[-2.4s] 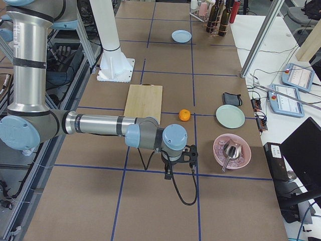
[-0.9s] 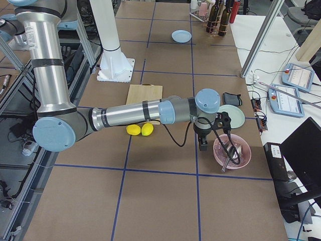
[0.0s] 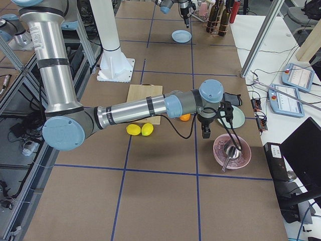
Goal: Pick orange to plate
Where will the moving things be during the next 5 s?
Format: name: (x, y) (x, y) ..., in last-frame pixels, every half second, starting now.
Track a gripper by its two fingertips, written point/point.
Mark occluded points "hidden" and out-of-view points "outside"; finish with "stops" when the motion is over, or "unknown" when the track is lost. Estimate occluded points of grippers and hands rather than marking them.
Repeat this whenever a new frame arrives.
light blue plate: (182, 36) (182, 36) (182, 36) (182, 36) (182, 37) (182, 37) (185, 35) (193, 34) (192, 51) (191, 63) (189, 67)
robot's left gripper: (185, 24)/(187, 28) (182, 30)/(184, 33) (182, 30)/(184, 34) (180, 30)/(182, 34) (180, 32)/(181, 34) (180, 32)/(180, 32) (181, 28)/(181, 29) (192, 27)/(192, 27) (190, 46)/(190, 46) (184, 60)/(184, 60) (183, 59)/(185, 60)
robot's right gripper: (203, 119)/(204, 135) (203, 118)/(205, 135) (203, 118)/(205, 134) (203, 117)/(205, 134) (203, 117)/(205, 133) (203, 117)/(205, 133) (205, 115)/(206, 131) (208, 105)/(207, 121) (208, 97)/(207, 111) (206, 91)/(205, 105) (205, 90)/(203, 103)

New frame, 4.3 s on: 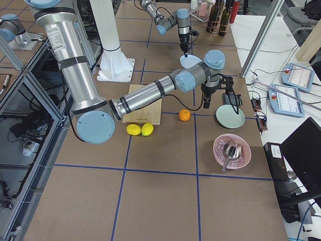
light blue plate: (191, 62) (190, 65) (188, 69) stops
orange fruit: (185, 115) (185, 115) (185, 115) (185, 115) (185, 115) (185, 115) (185, 114) (186, 113) (188, 107) (192, 91) (191, 77)
robot's left gripper: (186, 57)/(186, 57) (182, 61)/(183, 61) (186, 50)/(190, 52) (189, 39)/(193, 43) (190, 38)/(193, 41) (190, 38)/(193, 41) (190, 38)/(193, 41) (190, 38)/(193, 41) (190, 38)/(193, 41) (190, 37)/(194, 40) (190, 34)/(193, 38)
robot's right gripper: (207, 93)/(205, 107) (206, 89)/(204, 103) (202, 93)/(201, 106) (195, 100)/(195, 112) (190, 104)/(191, 115) (188, 109)/(188, 120) (186, 111)/(186, 122) (186, 111)/(186, 120) (188, 106)/(188, 114) (195, 84)/(195, 93) (195, 68)/(194, 76)

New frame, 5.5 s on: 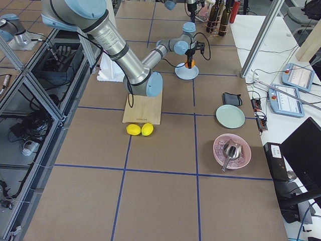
robot's left gripper: (193, 22)/(193, 27) (195, 14)/(195, 19) (192, 14)/(192, 18) (194, 9)/(193, 14) (196, 1)/(193, 7) outside/(190, 3) outside outside outside stops
robot's right gripper: (190, 62)/(190, 69) (187, 64)/(187, 71) (188, 62)/(187, 70) (194, 58)/(193, 67) (199, 69)/(200, 78) (204, 89)/(207, 100) (204, 109)/(209, 121) (198, 131)/(203, 147) (193, 146)/(196, 164) (191, 151)/(192, 169) (191, 156)/(190, 175)

